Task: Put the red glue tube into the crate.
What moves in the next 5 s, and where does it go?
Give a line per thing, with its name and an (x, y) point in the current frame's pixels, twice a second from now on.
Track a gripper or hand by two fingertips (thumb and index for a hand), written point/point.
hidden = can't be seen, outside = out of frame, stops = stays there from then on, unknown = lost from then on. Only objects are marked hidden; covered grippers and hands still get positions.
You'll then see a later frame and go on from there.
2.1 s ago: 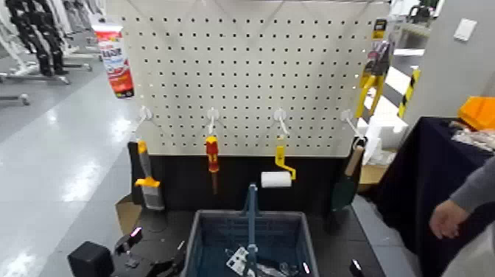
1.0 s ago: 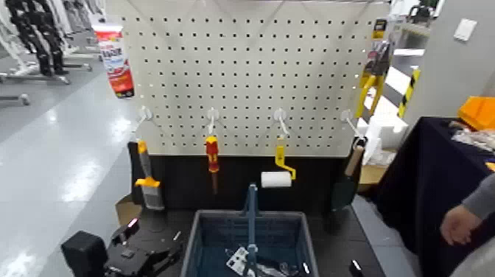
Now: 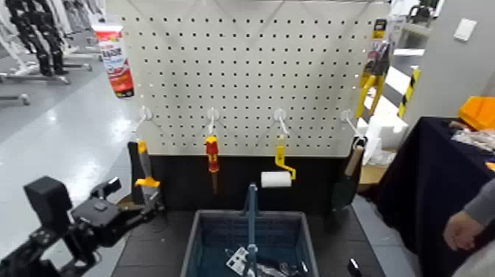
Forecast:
red glue tube: (117, 67) (117, 67) (117, 67) (117, 67) (117, 67) (117, 67) (117, 66) (117, 64) (116, 54) (117, 36) (128, 36)
left gripper: (118, 182)/(160, 196) (105, 154)/(142, 170) (101, 128)/(135, 147) (93, 104)/(124, 126) (95, 85)/(122, 108) (104, 74)/(131, 96) (110, 72)/(135, 88) (121, 71)/(136, 77) (120, 61)/(135, 66) (122, 43)/(137, 47) (133, 42)/(148, 45)
right gripper: (304, 263)/(351, 260) (299, 262)/(346, 258) (297, 260)/(343, 256) (296, 259)/(342, 255) (295, 259)/(340, 254) (293, 259)/(338, 254) stops

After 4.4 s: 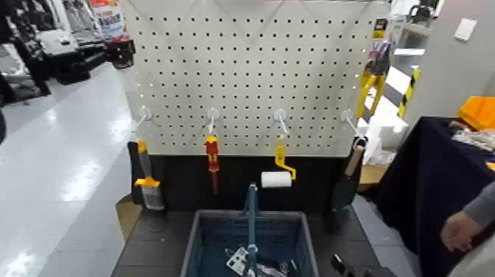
red glue tube: (115, 36) (126, 36) (137, 36) (161, 54) (183, 82) (201, 112) (209, 146) (213, 178) (217, 205) (219, 218) (221, 230)
left gripper: (120, 43)/(135, 47) (131, 42)/(145, 46) (142, 41)/(156, 44) (166, 63)/(180, 67) (188, 92)/(202, 95) (204, 119)/(218, 122) (212, 152)/(225, 155) (213, 185)/(225, 189) (216, 210)/(229, 214) (217, 222)/(230, 227) (219, 234)/(232, 240)

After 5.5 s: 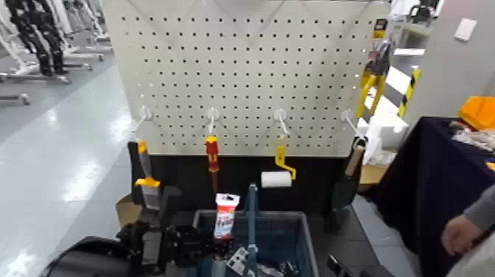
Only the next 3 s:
red glue tube: (223, 237) (224, 250) (221, 250) (218, 247) stops
left gripper: (220, 240)/(234, 246) (218, 226)/(236, 243) (202, 215)/(228, 239) (184, 205)/(218, 235) (151, 220)/(197, 243) (122, 252)/(176, 265) (117, 264)/(173, 275)
right gripper: (288, 262)/(329, 257) (288, 262)/(330, 257) (290, 262)/(333, 257) (292, 262)/(336, 256) (301, 262)/(347, 258) (313, 266)/(364, 264) (317, 269)/(370, 269)
human hand: (451, 252)/(444, 246) (452, 254)/(445, 247) (445, 259)/(439, 252) (437, 265)/(431, 258) (414, 262)/(407, 259) (367, 240)/(353, 243) (291, 226)/(277, 224)

